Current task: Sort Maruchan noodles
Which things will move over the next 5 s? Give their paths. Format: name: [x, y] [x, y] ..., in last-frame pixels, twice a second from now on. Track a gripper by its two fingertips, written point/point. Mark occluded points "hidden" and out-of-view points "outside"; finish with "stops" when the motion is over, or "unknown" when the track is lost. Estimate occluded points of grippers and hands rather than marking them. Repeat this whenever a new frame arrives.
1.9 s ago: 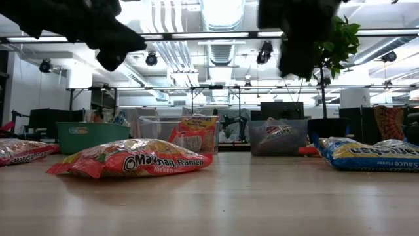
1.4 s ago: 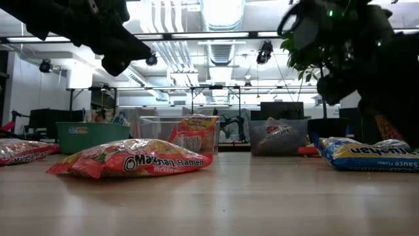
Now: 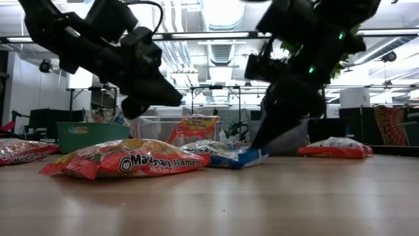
blue soy sauce ramen packet: [221, 154] [211, 153] [209, 153] [207, 152] [206, 150] [198, 109] [160, 84] [111, 70] [104, 87] [100, 107] [100, 117]
robot's left gripper: [178, 102]/[179, 98] [185, 118]/[188, 111] [193, 144]/[204, 134] [194, 153]/[203, 144] [199, 146]/[199, 146] [200, 91]/[200, 91] [168, 50]/[168, 50] [115, 57]/[115, 57] [102, 76]/[102, 76] [101, 101]/[101, 102] [106, 122]/[106, 123]
robot's right gripper: [254, 148]/[254, 147] [252, 179]/[252, 177] [248, 176]/[248, 175] [243, 173]/[243, 172] [242, 155]/[242, 154] [237, 75]/[237, 76] [239, 59]/[239, 60] [235, 68]/[235, 68] [237, 75]/[237, 75] stops

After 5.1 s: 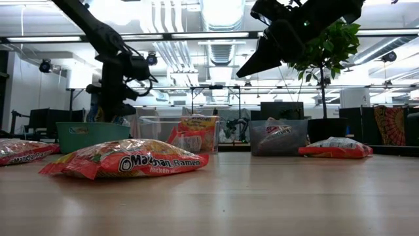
orange chicken ramen packet: [126, 159] [126, 159] [126, 159] [126, 159] [126, 159] [126, 159] [124, 158] [122, 156] [119, 155] [108, 148] [131, 113]
robot's left gripper: [108, 125]/[108, 125] [107, 112]/[111, 114] [131, 88]/[136, 86] [144, 71]/[140, 62] [144, 60]/[134, 46] [119, 110]/[103, 100] [91, 149]/[80, 147] [90, 157]/[84, 156] [98, 154]/[93, 155] [97, 154]/[93, 154] [84, 98]/[76, 94]
robot's right gripper: [237, 75]/[237, 75] [237, 75]/[237, 75] [236, 74]/[236, 75] [239, 66]/[239, 70] [260, 40]/[262, 48] [256, 59]/[261, 71] [221, 106]/[237, 130] [164, 120]/[187, 148] [120, 136]/[144, 163] [103, 137]/[120, 157] [122, 119]/[126, 124]

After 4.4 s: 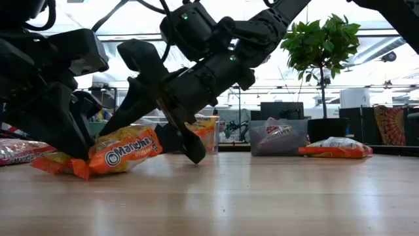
orange chicken ramen packet: [105, 153] [128, 118] [151, 83] [170, 62] [170, 92] [169, 117] [166, 118] [164, 125] [162, 133] stops
robot's left gripper: [98, 154]/[93, 154] [81, 117]/[74, 115] outside outside outside [112, 5]/[111, 3] stops
robot's right gripper: [102, 136]/[121, 158] [118, 126]/[122, 131] [160, 66]/[163, 69] [173, 56]/[177, 58] [170, 85]/[173, 86] [171, 113]/[175, 113] [165, 111]/[169, 112] [162, 109]/[166, 110] [151, 107]/[160, 109] [147, 87]/[154, 88] [163, 76]/[167, 76]

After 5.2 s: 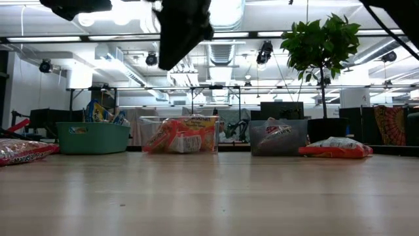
dark red ramen packet: [20, 151] [20, 151] [21, 152] [24, 152] [34, 153] [54, 153] [73, 153] [160, 153] stops
robot's left gripper: [111, 7]/[110, 5] [103, 31]/[102, 27] [32, 127]/[34, 126] [23, 145]/[25, 146] [113, 122]/[115, 122] [127, 83]/[125, 82] [55, 150]/[52, 151] [165, 104]/[165, 105] [173, 92]/[172, 92] [137, 130]/[136, 131] [134, 143]/[133, 144]
robot's right gripper: [164, 68]/[167, 69] [184, 36]/[185, 36] [221, 37]/[221, 37] [239, 21]/[239, 22] [251, 25]/[250, 27] [249, 26]/[249, 28] [249, 26]/[249, 28] [243, 40]/[244, 42] [246, 79]/[246, 79] [239, 112]/[243, 116] [195, 125]/[213, 135]

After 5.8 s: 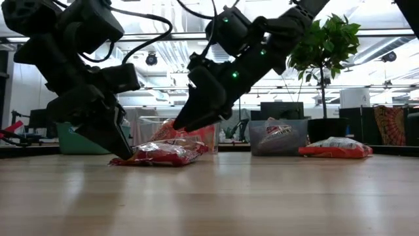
dark red ramen packet: [160, 153] [162, 153] [159, 152] [156, 150] [163, 143] [201, 113] [260, 82] [273, 87] [271, 96] [274, 109] [276, 119]
robot's left gripper: [129, 155]/[129, 155] [132, 153]/[131, 154] [135, 151]/[134, 151] [138, 148]/[138, 148] [137, 143]/[136, 143] [148, 65]/[147, 64] [148, 28]/[148, 28] [147, 41]/[147, 41] stops
robot's right gripper: [175, 127]/[185, 131] [182, 132]/[192, 136] [176, 156]/[187, 158] [171, 152]/[178, 156] [174, 145]/[175, 146] [211, 98]/[212, 99] [267, 71]/[268, 71] [273, 76]/[274, 75] [270, 87]/[270, 86] [267, 90]/[268, 89] [266, 91]/[269, 88]

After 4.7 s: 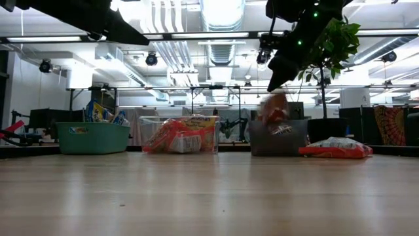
dark red ramen packet: [275, 115] [277, 121] stops
orange and white ramen packet: [336, 148] [336, 148] [336, 148] [336, 148] [336, 148] [334, 148] [330, 148] [314, 150] [310, 151] [279, 151] [265, 150]
robot's left gripper: [146, 42]/[147, 42] [146, 42]/[147, 42] [146, 42]/[147, 42] [146, 42]/[147, 42] [148, 35]/[148, 34] outside outside outside outside outside outside
robot's right gripper: [267, 91]/[268, 89] [266, 94]/[269, 92] [272, 113]/[272, 113] [273, 113]/[273, 113] [288, 96]/[288, 96] [349, 128]/[349, 128] [343, 146]/[343, 146] [265, 106]/[265, 106] [314, 107]/[314, 107] [328, 149]/[328, 149] [247, 103]/[247, 103]

